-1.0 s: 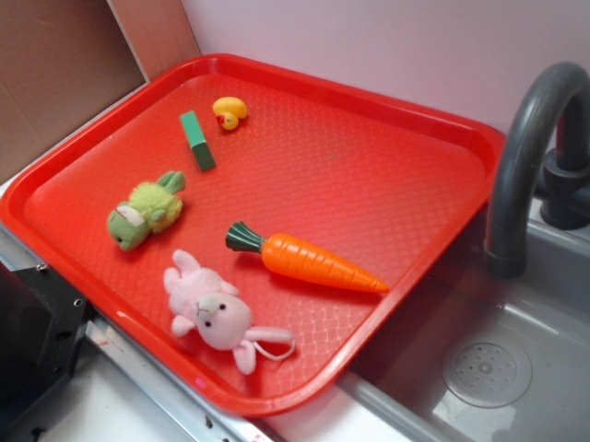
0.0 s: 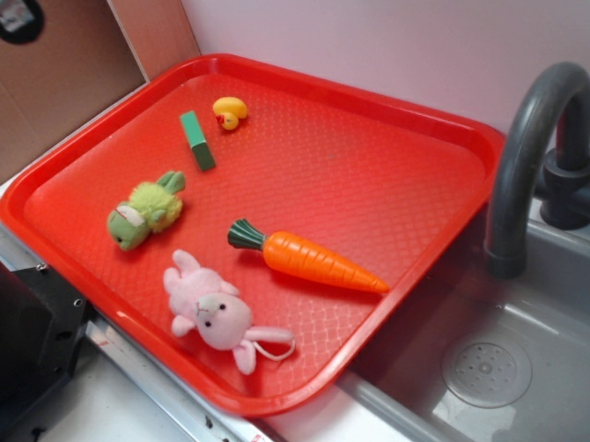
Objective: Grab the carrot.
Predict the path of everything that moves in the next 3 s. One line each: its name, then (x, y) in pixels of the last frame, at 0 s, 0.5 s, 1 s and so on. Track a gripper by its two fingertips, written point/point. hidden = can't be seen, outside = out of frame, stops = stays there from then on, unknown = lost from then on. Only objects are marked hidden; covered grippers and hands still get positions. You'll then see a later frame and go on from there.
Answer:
orange toy carrot: (304, 259) (304, 259) (304, 259) (301, 262) (299, 266) (268, 208) (238, 149)
robot's right gripper: outside/(46, 19) (188, 22)/(173, 76) (286, 120)/(256, 180) (321, 197)/(287, 259) (321, 249)/(286, 313) (321, 263)/(294, 313) (274, 194)/(263, 238)

